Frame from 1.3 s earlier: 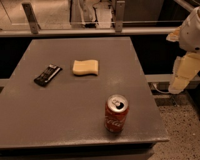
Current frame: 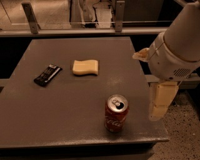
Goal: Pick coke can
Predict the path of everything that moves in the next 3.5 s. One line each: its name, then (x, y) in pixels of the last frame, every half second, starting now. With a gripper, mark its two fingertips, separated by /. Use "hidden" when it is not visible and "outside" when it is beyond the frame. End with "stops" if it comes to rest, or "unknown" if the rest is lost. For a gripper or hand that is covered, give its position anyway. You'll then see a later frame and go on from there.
red Coca-Cola can: (116, 114) (116, 114) (116, 114) (116, 114) (116, 114) (114, 111) (115, 105) (115, 99)
robot gripper with yellow fingers: (133, 57)/(153, 119) (117, 68)/(143, 129) (109, 74)/(138, 133) (107, 77)/(133, 132) (109, 89)/(122, 120) (107, 91)/(119, 117) (108, 85)/(120, 111) (110, 79)/(121, 107)

